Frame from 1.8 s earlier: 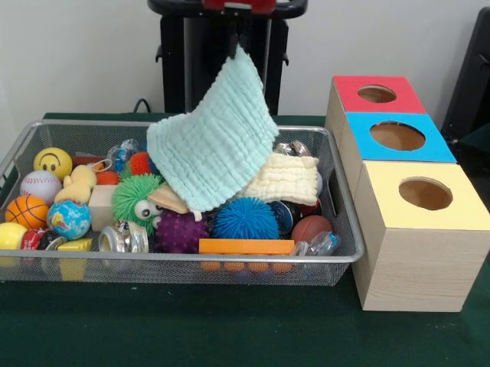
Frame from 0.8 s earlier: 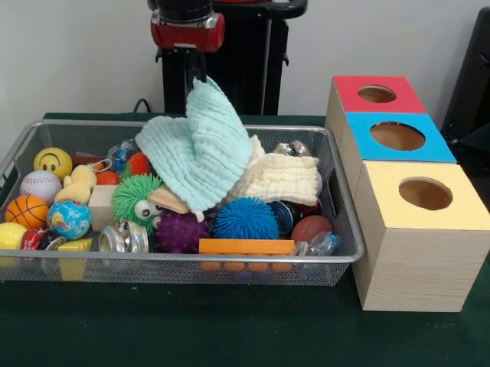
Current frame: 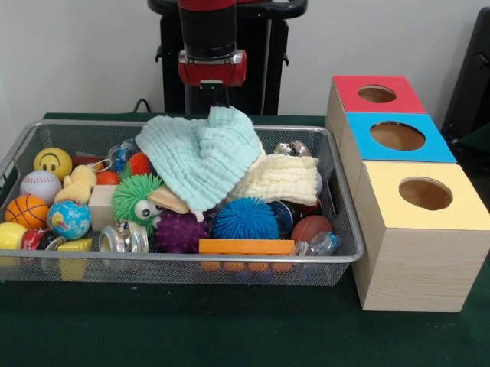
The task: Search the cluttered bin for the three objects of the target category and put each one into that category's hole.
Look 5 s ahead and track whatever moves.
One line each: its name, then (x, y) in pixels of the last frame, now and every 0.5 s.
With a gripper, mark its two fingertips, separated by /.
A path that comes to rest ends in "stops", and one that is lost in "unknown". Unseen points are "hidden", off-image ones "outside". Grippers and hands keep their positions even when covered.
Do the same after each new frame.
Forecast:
mint green cloth: (201, 154) (201, 154) (201, 154) (201, 154) (201, 152) (200, 153) (199, 154) (198, 155) (197, 156) (194, 158) (192, 159)
gripper: (218, 122)/(218, 122) (229, 123)/(217, 123) (235, 123)/(212, 123) (235, 122)/(211, 122) (228, 118)/(205, 118) (206, 103)/(182, 103) (187, 112)/(163, 111) (185, 123)/(160, 124) (173, 134)/(147, 134) (157, 134)/(130, 134) (146, 140)/(118, 141)

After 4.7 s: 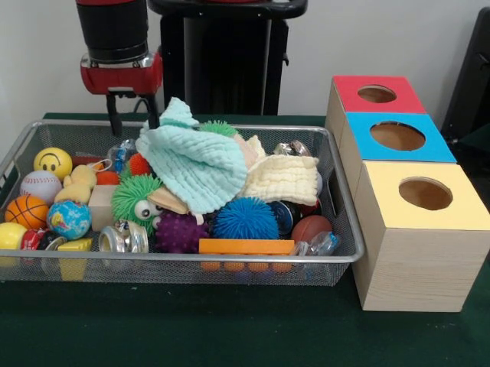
mint green cloth: (192, 159) (191, 160) (191, 160) (191, 160) (185, 160) (184, 161) (184, 161) (184, 161) (182, 160) stops
gripper: (146, 137)/(118, 138) (148, 143)/(121, 144) (151, 147)/(124, 148) (148, 144)/(121, 145) (125, 99)/(96, 98) (114, 69)/(83, 67) (128, 96)/(98, 95) (147, 150)/(119, 152) (143, 160)/(116, 163) (97, 141)/(68, 141) (92, 144)/(63, 143)

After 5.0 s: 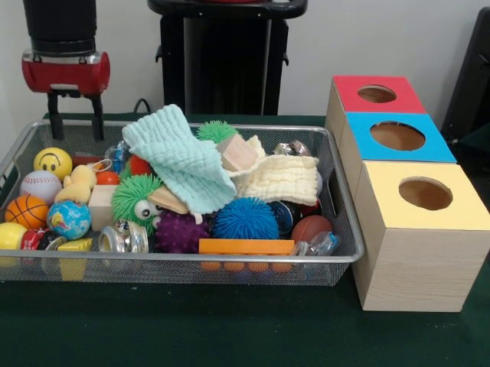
wooden cube: (104, 207) (104, 207) (104, 207) (104, 207) (104, 207) (104, 214) (102, 218) stops
gripper: (91, 143)/(61, 142) (124, 170)/(97, 172) (141, 179)/(114, 182) (131, 177)/(104, 179) (127, 178)/(99, 180) (125, 196)/(97, 198) (119, 199)/(90, 200) (78, 177)/(48, 175) (51, 159)/(19, 155) (72, 170)/(43, 168) (79, 175)/(52, 174)

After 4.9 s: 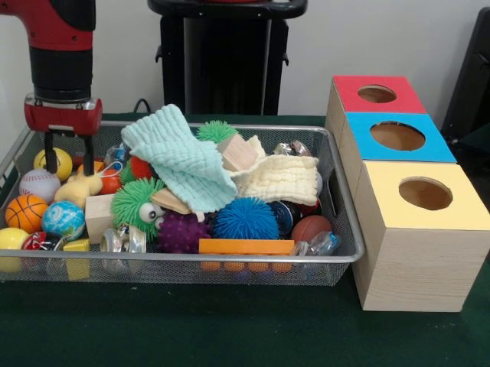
yellow plush toy: (79, 190) (79, 190) (79, 190) (80, 191) (83, 191) (87, 193) (87, 193) (93, 196) (99, 196) (103, 194) (109, 192)
gripper: (80, 175)/(53, 174) (79, 176)/(52, 175) (82, 178)/(55, 177) (86, 179)/(59, 178) (96, 184)/(70, 183) (110, 191)/(84, 192) (110, 192)/(84, 193) (121, 195)/(96, 195) (115, 196)/(115, 196) (115, 195)/(115, 195) (112, 155)/(112, 155)

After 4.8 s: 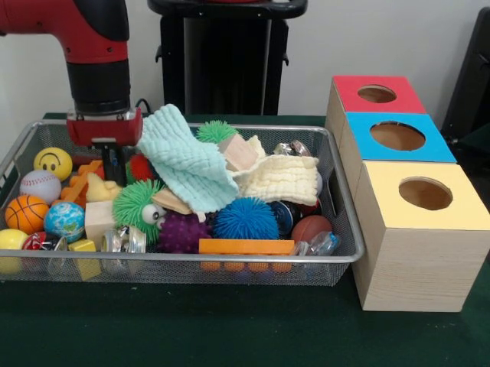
yellow plush toy: (103, 191) (115, 193) stops
gripper: (113, 183)/(113, 183) (130, 111)/(130, 111) (168, 63)/(168, 63) (155, 102)/(155, 102) (130, 159)/(130, 159) (140, 164)/(140, 164) (145, 171)/(145, 171) (144, 180)/(144, 180) (138, 184)/(138, 184) (132, 187)/(132, 187) (134, 187)/(126, 188)

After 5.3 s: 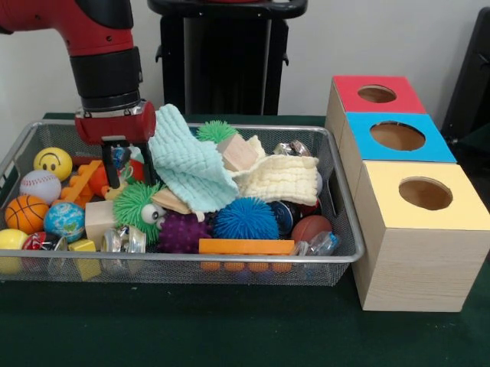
gripper: (143, 187)/(116, 188) (139, 185)/(112, 187) (121, 174)/(95, 175) (142, 171)/(115, 174) (168, 179)/(143, 184) (166, 175)/(141, 180) (156, 159)/(130, 165) (155, 162)/(129, 167) (150, 178)/(124, 183) (144, 182)/(118, 188) (135, 180)/(108, 184)

